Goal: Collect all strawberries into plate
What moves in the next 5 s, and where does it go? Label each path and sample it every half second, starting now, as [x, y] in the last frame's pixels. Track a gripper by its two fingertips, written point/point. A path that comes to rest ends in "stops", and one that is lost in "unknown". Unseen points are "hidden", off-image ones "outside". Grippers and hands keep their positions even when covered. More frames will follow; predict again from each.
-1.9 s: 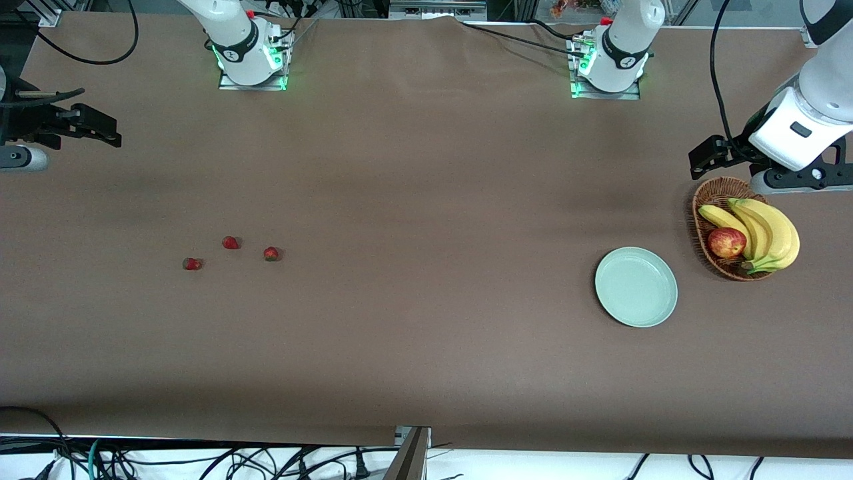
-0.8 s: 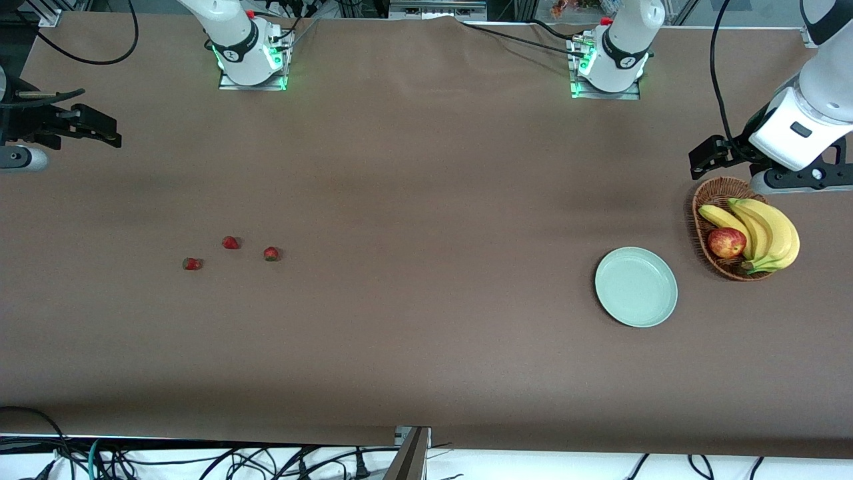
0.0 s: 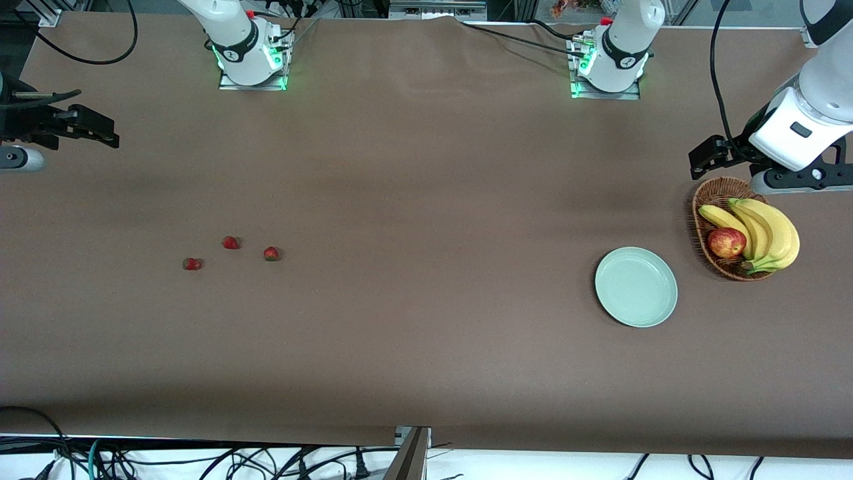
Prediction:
red strawberry: [271, 253] [271, 253] [271, 253] [271, 253] [271, 253] [271, 253] [271, 253] [271, 253] [286, 253] [357, 244] hidden
robot's right gripper: [60, 145]/[115, 143] [72, 172]/[126, 169] [152, 222]/[196, 217] [211, 256]/[250, 249] [240, 259]/[274, 252] [245, 253]/[279, 247] [250, 251]/[283, 247] [258, 251]/[281, 249] [273, 253]/[283, 252] [352, 243]/[362, 244] [456, 222]/[466, 225]

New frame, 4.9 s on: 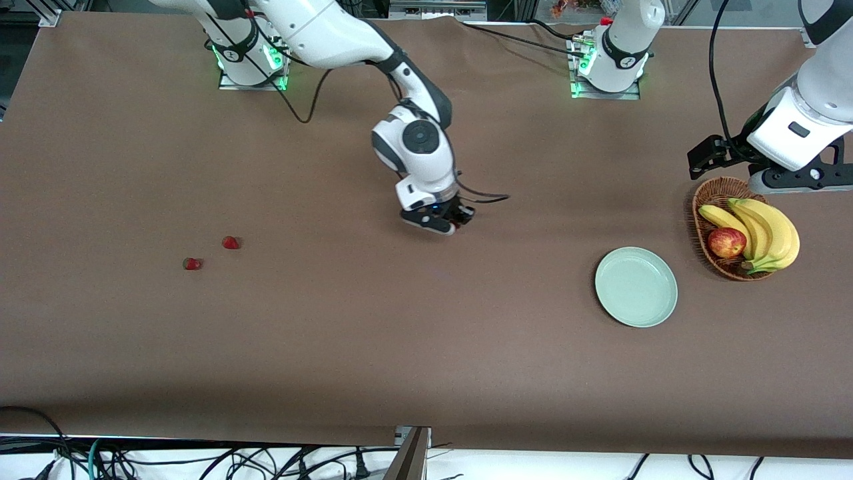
red strawberry: [231, 243] [231, 243] [231, 243] [231, 243] [231, 243] hidden hidden hidden [231, 243] [240, 242] [307, 241]
robot's left gripper: [691, 176]/[746, 174] [691, 176]/[745, 174] [691, 176]/[745, 174] [684, 175]/[738, 174] [592, 193]/[639, 197] [511, 226]/[550, 222] [465, 227]/[500, 225] [460, 226]/[493, 224] [464, 227]/[491, 225] [482, 226]/[494, 225] [536, 234]/[549, 235]
robot's right gripper: [447, 222]/[457, 226] [475, 220]/[489, 223] [463, 229]/[497, 236] [376, 248]/[415, 250] [287, 255]/[327, 251] [232, 253]/[271, 246] [217, 252]/[253, 246] [215, 248]/[249, 241] [213, 245]/[245, 239] [223, 243]/[235, 241] [249, 247]/[261, 244]

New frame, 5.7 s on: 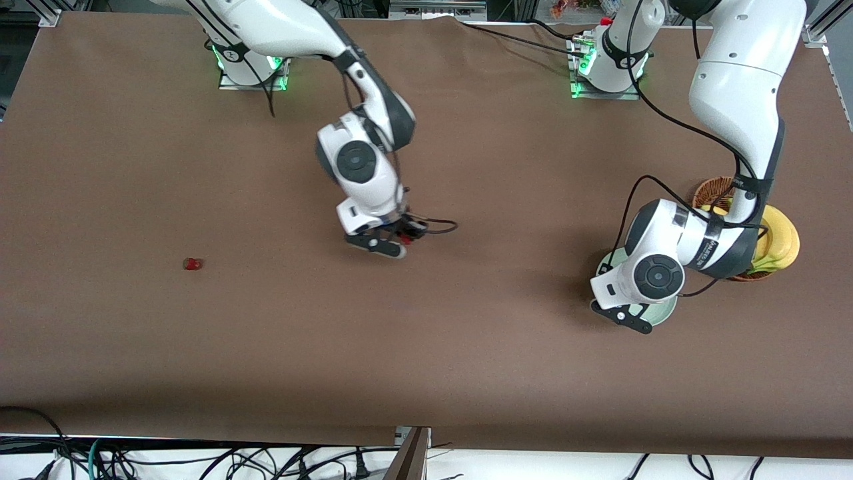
red strawberry: [405, 239] [468, 242] [480, 243] [480, 243] [480, 243] hidden hidden hidden hidden hidden hidden
robot's left gripper: [615, 280]/[628, 285] [619, 284]/[641, 295] [616, 269]/[656, 289] [602, 247]/[645, 262] [521, 240]/[561, 243] [467, 243]/[502, 239] [454, 241]/[487, 237] [457, 242]/[489, 238] [470, 242]/[483, 240] [539, 251]/[553, 249] [615, 272]/[628, 274]
robot's right gripper: [400, 235]/[411, 238] [470, 239]/[481, 241] [469, 240]/[493, 246] [392, 256]/[430, 260] [277, 260]/[317, 252] [200, 264]/[238, 252] [176, 271]/[211, 257] [168, 271]/[201, 258] [171, 273]/[202, 260] [184, 268]/[196, 263] [224, 269]/[235, 264]

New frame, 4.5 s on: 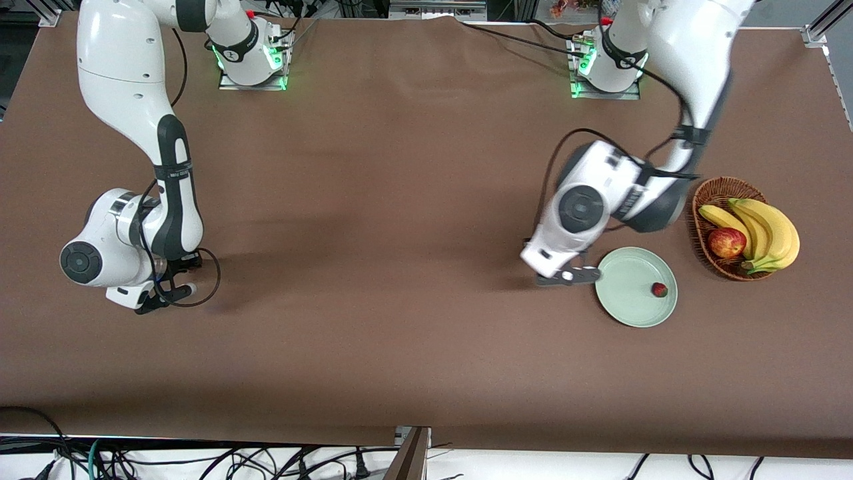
robot's left gripper: [540, 251]/[553, 249] [615, 272]/[629, 274] [626, 285]/[641, 291] [637, 287]/[672, 299] [631, 283]/[666, 292] [625, 281]/[660, 289] [569, 270]/[604, 274] [493, 246]/[530, 243] [456, 235]/[492, 229] [454, 236]/[487, 229] [448, 225]/[480, 217]
robot's right gripper: [184, 268]/[196, 263] [224, 269]/[236, 264] [342, 247]/[355, 247] [440, 228]/[452, 230] [451, 222]/[469, 223] [423, 238]/[459, 239] [379, 254]/[417, 256] [311, 275]/[351, 278] [183, 251]/[227, 252] [87, 211]/[138, 210] [65, 186]/[119, 186]

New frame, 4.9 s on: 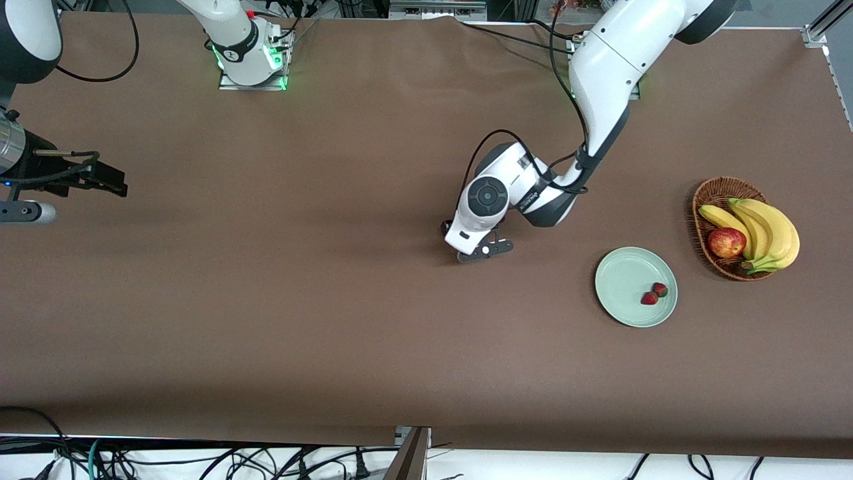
robot's left gripper: [450, 229]/[483, 222] [448, 222]/[476, 216] [456, 220]/[467, 218] [497, 237]/[510, 235] [602, 276]/[615, 278] [619, 279]/[631, 283] [604, 281]/[638, 291] [644, 236]/[696, 245] [691, 203]/[745, 211] [691, 174]/[746, 180] [691, 175]/[745, 181]
robot's right gripper: [69, 191]/[123, 191] [44, 171]/[101, 172] [52, 160]/[108, 162] [62, 159]/[117, 162] [62, 159]/[117, 162] [63, 159]/[117, 162] stops

